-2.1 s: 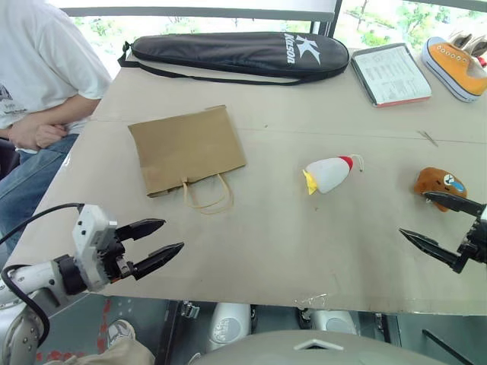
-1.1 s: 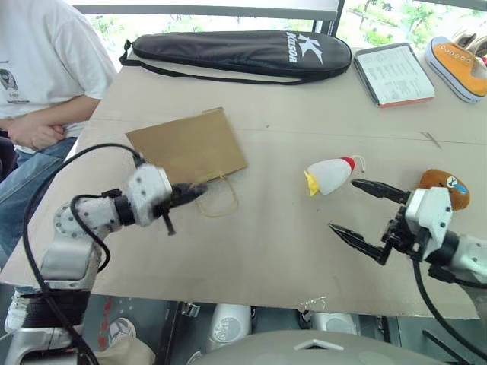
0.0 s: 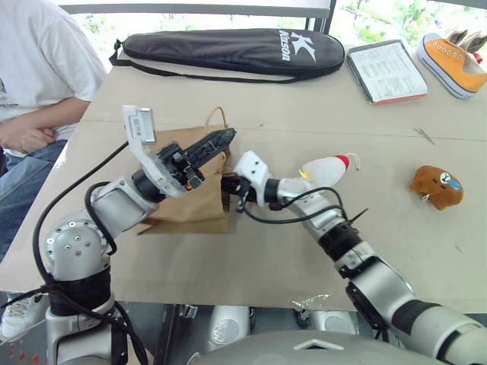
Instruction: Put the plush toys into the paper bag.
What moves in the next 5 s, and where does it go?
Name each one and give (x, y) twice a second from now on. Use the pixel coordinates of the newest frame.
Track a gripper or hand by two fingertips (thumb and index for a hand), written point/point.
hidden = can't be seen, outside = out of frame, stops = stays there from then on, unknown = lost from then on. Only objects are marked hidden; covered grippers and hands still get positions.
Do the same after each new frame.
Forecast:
brown paper bag: (186, 181) (206, 201) (232, 186) (233, 169) (239, 161) (238, 155) (227, 151) (226, 150) (226, 152) (227, 152) (236, 155)
left gripper: (234, 129)/(236, 132) (238, 136)/(240, 139) (261, 131)/(261, 134) (271, 126)/(272, 129) (259, 130)/(260, 133) (251, 122)/(252, 125) (239, 81)/(240, 84) (210, 52)/(212, 55) (224, 69)/(225, 72) (230, 82)/(230, 85) (247, 97)/(247, 100)
right gripper: (207, 180)/(207, 184) (219, 181)/(219, 185) (255, 167)/(254, 170) (242, 172)/(241, 176) (232, 173)/(231, 177) (222, 173)/(221, 177) (214, 174)/(213, 177) (215, 170)/(213, 174) (233, 160)/(227, 169) (280, 127)/(258, 160) (330, 134)/(308, 161)
human hand on the left: (52, 131)/(52, 139) (52, 131)/(52, 139) (51, 131)/(52, 139) (52, 128)/(52, 136) (51, 128)/(51, 137) (47, 130)/(48, 139) (44, 134)/(45, 143) (43, 135)/(43, 144) outside outside outside
human hand on the right: (1, 133)/(3, 147) (1, 133)/(3, 147) (1, 133)/(3, 147) (1, 130)/(3, 144) (1, 130)/(3, 144) (1, 133)/(2, 147) (0, 137)/(1, 151) (5, 148)/(6, 163) (27, 186)/(26, 202) outside outside

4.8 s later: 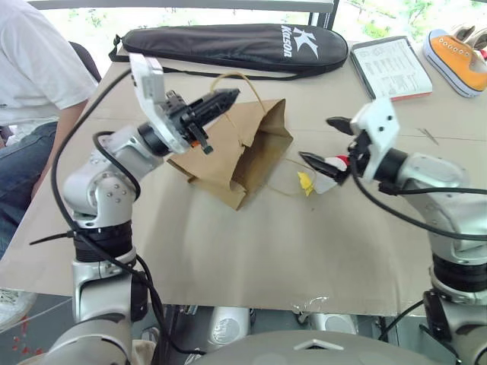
brown paper bag: (233, 152) (240, 158) (242, 155) (240, 155) (241, 154) (237, 154) (232, 154) (233, 156) (235, 156) (232, 155) (226, 154)
white chicken plush toy: (323, 174) (322, 176) (328, 176) (327, 176) (330, 172) (309, 138) (242, 167) (238, 170) (239, 171) (237, 170) (234, 168)
brown bear plush toy: hidden hidden (441, 189) hidden (441, 189) hidden (441, 189) (441, 189) (444, 190) (383, 178) (278, 154)
left gripper: (238, 90)/(239, 93) (259, 109)/(260, 112) (265, 95)/(266, 98) (261, 101)/(262, 104) (258, 103)/(259, 106) (259, 96)/(261, 99) (266, 106)/(267, 109) (255, 109)/(257, 112) (263, 114)/(264, 117) (261, 110)/(263, 113) (255, 101)/(256, 104)
right gripper: (326, 121)/(298, 153) (337, 154)/(322, 173) (353, 153)/(352, 156) (334, 155)/(320, 172) (333, 168)/(330, 173) (314, 133)/(308, 141) (237, 156)/(230, 173) (300, 132)/(284, 162) (413, 166)/(400, 183) (376, 165)/(369, 177) (272, 144)/(268, 154)

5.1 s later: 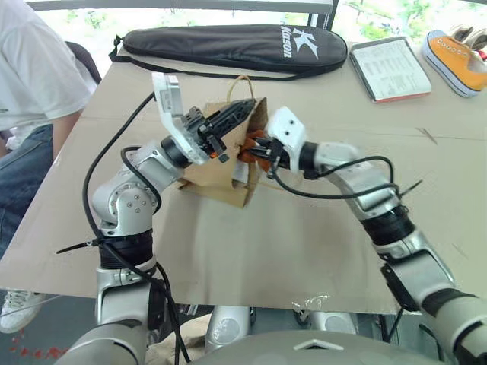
brown paper bag: (225, 154) (211, 153) (205, 155) (207, 154) (235, 143) (263, 133) (256, 113) (275, 116) stops
white chicken plush toy: (234, 167) hidden hidden hidden hidden (264, 153) (270, 131) (281, 132) (282, 133) (282, 133) hidden
brown bear plush toy: (257, 150) (241, 154) (239, 160) (242, 162) (256, 148) (269, 135) (255, 103) (275, 106) (275, 106) (274, 106) (279, 107)
left gripper: (253, 100)/(255, 103) (248, 104)/(250, 107) (238, 108)/(239, 111) (229, 107)/(230, 110) (215, 89)/(217, 91) (202, 70)/(205, 72) (175, 43)/(180, 44) (221, 74)/(224, 76) (218, 106)/(233, 120) (247, 148)/(269, 167) (249, 137)/(275, 153)
right gripper: (251, 140)/(247, 150) (248, 136)/(239, 153) (263, 135)/(249, 160) (284, 133)/(265, 155) (285, 108)/(274, 121) (286, 84)/(284, 87) (336, 33)/(334, 37) (319, 68)/(317, 72) (371, 103)/(348, 129) (305, 146)/(303, 150) (278, 137)/(276, 140)

